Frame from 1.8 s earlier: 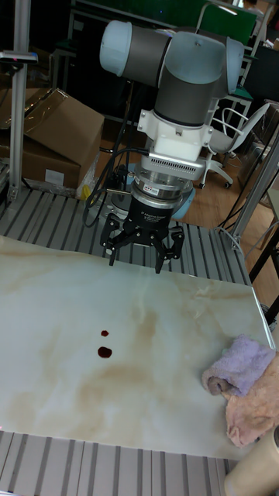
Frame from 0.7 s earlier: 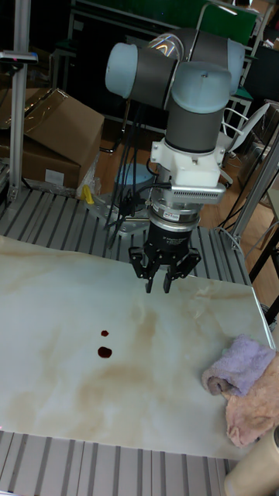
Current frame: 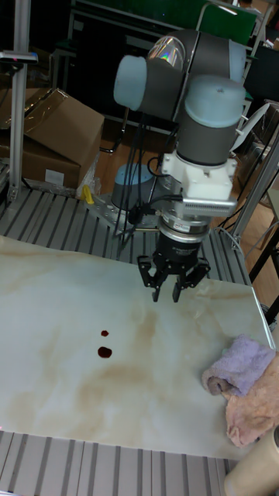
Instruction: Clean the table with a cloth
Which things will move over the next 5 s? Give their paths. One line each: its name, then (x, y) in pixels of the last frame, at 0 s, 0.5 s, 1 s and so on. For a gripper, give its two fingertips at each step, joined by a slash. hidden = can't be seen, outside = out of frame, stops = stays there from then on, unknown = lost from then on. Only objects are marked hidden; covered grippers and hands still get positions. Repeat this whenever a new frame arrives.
purple rolled cloth: (239, 367) (239, 367) (239, 367) (239, 367) (239, 367) (239, 367) (239, 367) (239, 367) (239, 367) (238, 367) (233, 365)
black two-finger gripper: (155, 301)/(176, 301) (168, 307)/(188, 307) (183, 328)/(204, 330) (193, 339)/(224, 343) (201, 348)/(238, 353) (204, 350)/(241, 357) (202, 349)/(238, 357) (203, 350)/(238, 359) (215, 361)/(251, 370) (223, 370)/(260, 379) (216, 368)/(252, 377)

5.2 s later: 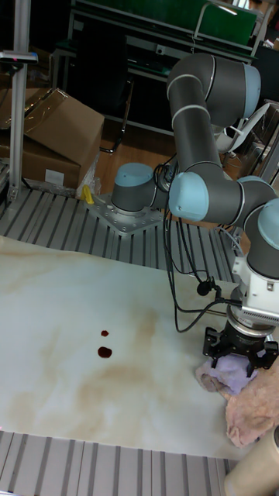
purple rolled cloth: (231, 365) (229, 370) (219, 370) (208, 368) (197, 366) (182, 363) (166, 360) (152, 357) (141, 356) (129, 354) (118, 350)
black two-finger gripper: (213, 367)/(248, 377) (219, 373)/(234, 376) (212, 372)/(222, 373) (200, 371)/(210, 370) (189, 369)/(198, 367) (175, 365)/(185, 363) (161, 361)/(171, 358) (148, 358)/(158, 355) (135, 357)/(145, 354) (122, 355)/(132, 352) (111, 352)/(122, 349)

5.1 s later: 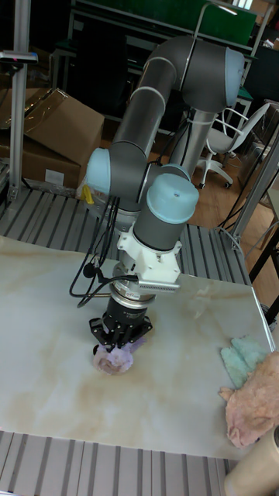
purple rolled cloth: (116, 349) (102, 344) (88, 338) (79, 333) (89, 330) (94, 328) (94, 328) (95, 327) (95, 327) stops
black two-finger gripper: (109, 351)/(119, 348) (95, 346)/(106, 342) (81, 340)/(92, 336) (73, 334)/(84, 330) (84, 330)/(96, 327) (89, 329)/(109, 325) (86, 332)/(120, 327) (92, 334)/(116, 332) (93, 334)/(116, 332) (93, 333)/(116, 332) (93, 329)/(116, 328)

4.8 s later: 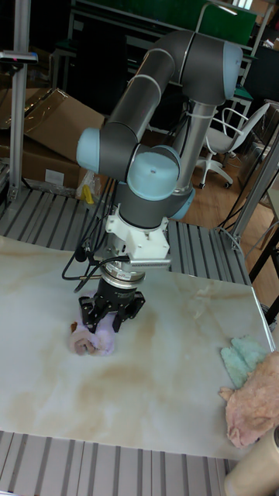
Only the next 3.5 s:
purple rolled cloth: (94, 326) (95, 323) (96, 322) (97, 321) stops
black two-finger gripper: (92, 333)/(116, 331) (94, 324)/(116, 323) (98, 315)/(119, 314) (106, 307)/(124, 306) (114, 298)/(130, 298) (121, 293)/(126, 294) (106, 285)/(109, 285) (86, 275)/(89, 276)

